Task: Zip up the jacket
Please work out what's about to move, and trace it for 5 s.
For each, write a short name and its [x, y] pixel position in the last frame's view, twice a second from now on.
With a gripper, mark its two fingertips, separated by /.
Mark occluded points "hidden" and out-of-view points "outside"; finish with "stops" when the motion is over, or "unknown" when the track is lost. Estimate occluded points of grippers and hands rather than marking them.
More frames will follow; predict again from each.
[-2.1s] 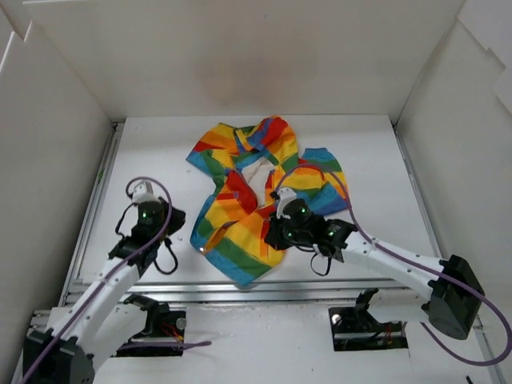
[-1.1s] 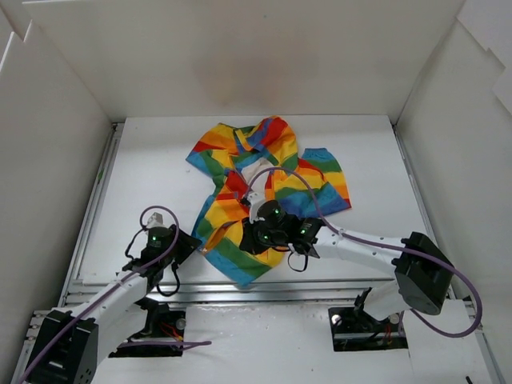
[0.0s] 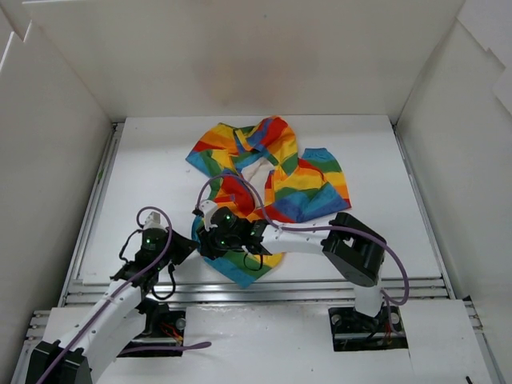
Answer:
robot's right gripper: [201, 252]/[204, 249] [200, 251]/[205, 247] [198, 248]/[198, 248] [203, 246]/[203, 246] [211, 245]/[212, 245] [195, 250]/[199, 246] [196, 252]/[200, 249] [198, 251]/[198, 251] [206, 246]/[206, 246] [211, 232]/[211, 232] [209, 237]/[209, 237]

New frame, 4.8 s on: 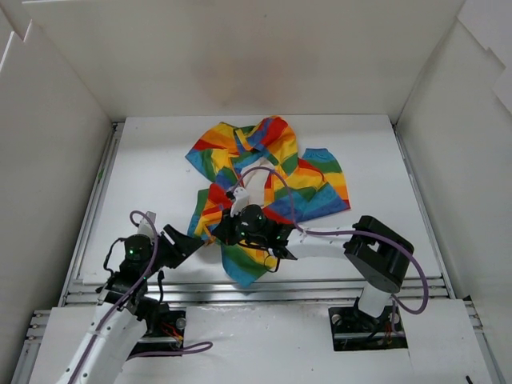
rainbow striped jacket: [261, 193] [258, 197] [258, 197] [258, 197] [259, 196] [256, 192] [257, 192] [251, 200] [248, 203] stops
robot's left gripper: [196, 248]/[202, 242] [193, 261]/[198, 256] [194, 268]/[198, 262] [204, 263]/[205, 260] [206, 259]/[206, 259] [198, 242]/[198, 242] [178, 217]/[178, 217] [177, 208]/[193, 201] [160, 183]/[183, 175] [225, 202]/[233, 202] [234, 205]/[242, 205]
robot's right gripper: [213, 231]/[213, 231] [206, 255]/[206, 255] [206, 257]/[206, 257] [206, 256]/[206, 256] [208, 252]/[208, 252] [223, 201]/[223, 201] [319, 100]/[319, 100] [334, 117]/[334, 117] [333, 121]/[350, 125] [294, 174]/[294, 174] [274, 188]/[279, 187]

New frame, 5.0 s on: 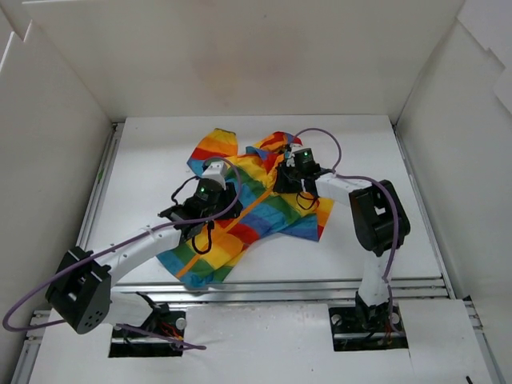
robot's left gripper: [234, 206]/[242, 205] [237, 208]/[244, 208] [238, 208]/[244, 208] [238, 210]/[244, 210] [238, 210]/[244, 210] [235, 206]/[254, 209] [250, 192]/[268, 200] [253, 195]/[253, 195] [250, 200]/[250, 200] stops
robot's right gripper: [274, 188]/[280, 187] [273, 190]/[278, 190] [270, 185]/[274, 185] [269, 190]/[274, 190] [270, 192]/[271, 192] [272, 185]/[272, 185] [270, 180]/[270, 180] [278, 173]/[278, 173] [285, 148]/[285, 148] [260, 184]/[270, 183] [259, 187]/[265, 186]

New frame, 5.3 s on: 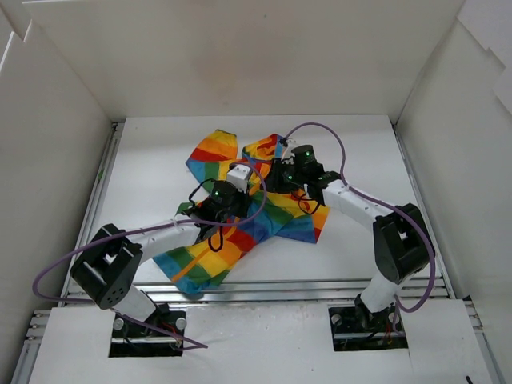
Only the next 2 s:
rainbow striped jacket: [245, 208] [246, 206] [248, 204] [258, 190] [260, 189]
robot's left gripper: [253, 200]/[253, 200] [253, 198]/[253, 198] [258, 187]/[258, 187] [237, 150]/[260, 156] [191, 174]/[215, 171]
robot's right gripper: [261, 186]/[262, 186] [269, 182]/[269, 182] [277, 160]/[277, 160] [294, 118]/[315, 120] [306, 147]/[333, 150]

